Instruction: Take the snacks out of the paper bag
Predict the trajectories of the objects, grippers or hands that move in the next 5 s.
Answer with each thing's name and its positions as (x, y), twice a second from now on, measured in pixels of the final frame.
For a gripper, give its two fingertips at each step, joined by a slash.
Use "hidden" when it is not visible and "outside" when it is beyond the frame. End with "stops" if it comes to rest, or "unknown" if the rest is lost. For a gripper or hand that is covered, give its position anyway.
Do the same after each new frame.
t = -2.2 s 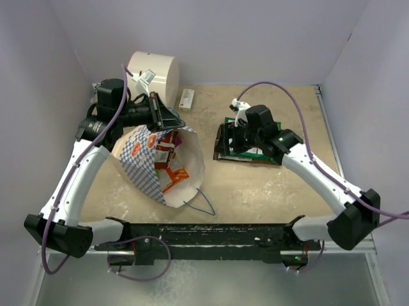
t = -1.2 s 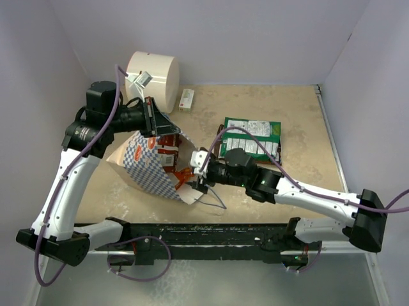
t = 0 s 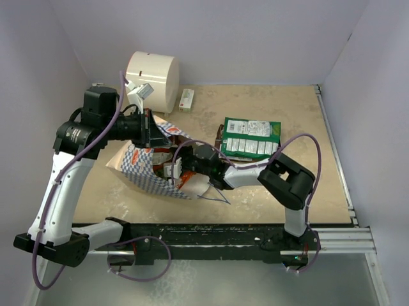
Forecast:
red Doritos bag: (160, 158) (170, 153) (187, 145) (214, 123) (233, 107) (235, 114) (240, 124) (230, 129) (238, 134) (245, 135) (247, 133)
robot's left gripper: (172, 143)/(172, 143) (164, 138)/(164, 138) (162, 140)/(162, 140) (153, 142)/(153, 142) (153, 141)/(153, 141) (156, 139)/(156, 139) (157, 139)/(157, 139) stops
robot's right gripper: (169, 152)/(169, 150) (169, 138)/(169, 138) (199, 117)/(199, 117) (254, 94)/(254, 94) (258, 103)/(258, 103) (244, 117)/(244, 117) (234, 122)/(234, 122) (241, 131)/(241, 131) (255, 138)/(255, 138) (268, 137)/(268, 137) (270, 134)/(280, 133)

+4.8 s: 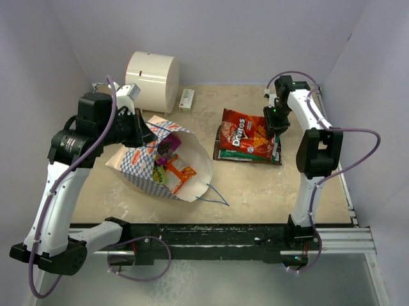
orange snack packet: (179, 173) (179, 173) (179, 173) (179, 173) (178, 173) (177, 173) (174, 172) (179, 167) (195, 160) (225, 141) (255, 126)
small light green packet: (159, 173) (159, 173) (159, 173) (160, 174) (160, 175) (159, 175) (154, 173) (151, 171) (156, 171) stops
yellow candy packet: (152, 168) (152, 168) (152, 168) (153, 169) (153, 170) (153, 171) (147, 171) (142, 172) (147, 174) stops
robot's left gripper: (157, 137)/(157, 137) (158, 137)/(158, 137) (159, 143)/(159, 143) (162, 146)/(162, 146) (162, 148)/(162, 148) (162, 148)/(162, 148) (162, 150)/(162, 150) (160, 149)/(160, 149) (158, 149)/(158, 149) stops
robot's right gripper: (268, 137)/(274, 137) (276, 127)/(293, 126) (223, 139)/(237, 136) (195, 191)/(196, 173) (193, 190)/(186, 173) (183, 185)/(175, 171) (174, 175)/(174, 175) (178, 167)/(178, 167) (196, 159)/(196, 159) (227, 138)/(227, 138) (256, 123)/(256, 123)

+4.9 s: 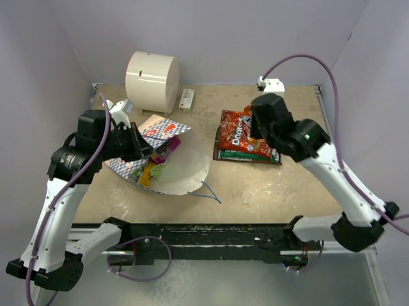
checkered paper bag: (159, 158) (159, 158) (159, 158) (159, 158) (159, 158) (159, 159) (159, 162) (160, 164) (157, 161) (152, 160) (149, 160)
robot's left gripper: (156, 150)/(156, 150) (158, 149)/(158, 149) (155, 146)/(155, 146) (154, 145)/(154, 145) (155, 147)/(155, 147) (157, 150)/(157, 150) (160, 157)/(160, 157) (161, 161)/(161, 161) (162, 161)/(162, 161) (163, 161)/(163, 161) (165, 158)/(165, 158)
robot's right gripper: (256, 123)/(256, 123) (263, 119)/(263, 119) (253, 119)/(253, 119) (245, 130)/(252, 130) (235, 120)/(257, 120) (189, 182)/(201, 160) (168, 180)/(170, 157) (171, 168)/(171, 149) (167, 159)/(162, 141) (163, 162)/(156, 147) (155, 164)/(149, 152)

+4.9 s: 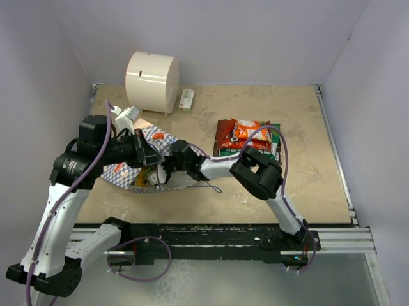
checkered paper bag: (148, 159) (150, 164) (152, 169) (153, 170) (153, 169) (153, 168) (153, 168) (154, 169) (155, 171) stops
purple snack bag: hidden hidden (157, 173) (161, 175) (172, 177) (223, 165) (250, 174) (254, 180) (254, 183) stops
small light green packet: (152, 177) hidden hidden hidden hidden (165, 180) stops
yellow candy packet: (142, 177) (142, 182) (142, 187) (142, 188) (141, 188) (142, 186) (142, 186) (142, 187) stops
robot's left gripper: (165, 158)/(165, 158) (159, 161)/(159, 161) (153, 160)/(153, 160) (151, 148)/(151, 148) (152, 142)/(152, 142) (145, 139)/(145, 139) (140, 140)/(140, 140) (147, 139)/(147, 139) (159, 152)/(159, 152) (165, 156)/(165, 156) (165, 158)/(165, 158)
robot's right gripper: (156, 165)/(148, 151) (152, 155)/(152, 155) (162, 161)/(162, 161) (169, 170)/(169, 170) (178, 173)/(178, 173) (233, 171)/(233, 171) (246, 161)/(247, 161) (246, 184)/(251, 172) (219, 185)/(221, 165) (180, 196)/(179, 179) (163, 191)/(161, 175)

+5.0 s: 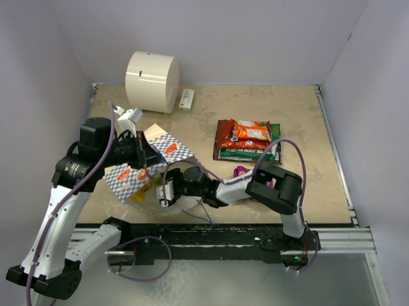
orange snack packet: (252, 130) (252, 130) (252, 130) (252, 130) (252, 130) (251, 129) (249, 126) hidden hidden (246, 119) (246, 119)
small light green packet: (164, 183) (165, 184) (184, 184) (232, 159) hidden hidden hidden hidden (238, 103) stops
robot's left gripper: (165, 158)/(165, 158) (164, 159)/(164, 159) (165, 152)/(165, 152) (166, 149)/(166, 149) (165, 151)/(165, 151) stops
robot's right gripper: (161, 191)/(160, 175) (162, 179)/(162, 178) (185, 191)/(185, 191) (231, 152)/(231, 152) (254, 120)/(254, 120) (253, 111)/(253, 111) (238, 122)/(242, 120) (225, 118)/(242, 112) (223, 144)/(241, 138) (207, 177)/(213, 155) (178, 193)/(177, 181)

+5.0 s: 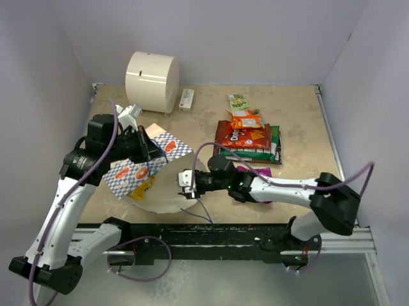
yellow candy packet: (142, 187) (142, 188) (141, 187) (142, 189) (140, 187) (152, 192) (178, 183) (202, 156) hidden hidden hidden
robot's left gripper: (165, 153)/(165, 153) (168, 155)/(168, 155) (173, 156)/(173, 156) (175, 154)/(175, 154) (173, 151)/(173, 151) (167, 147)/(167, 147) (160, 151)/(160, 151) (164, 148)/(164, 148) stops
robot's right gripper: (178, 192)/(177, 181) (169, 191)/(166, 177) (152, 192)/(147, 176) (144, 194)/(138, 178) (141, 188)/(140, 186) (151, 188)/(151, 188) (176, 190)/(176, 189) (200, 161)/(200, 161) (245, 125)/(246, 125) (241, 124)/(241, 123) (236, 132)/(250, 118)

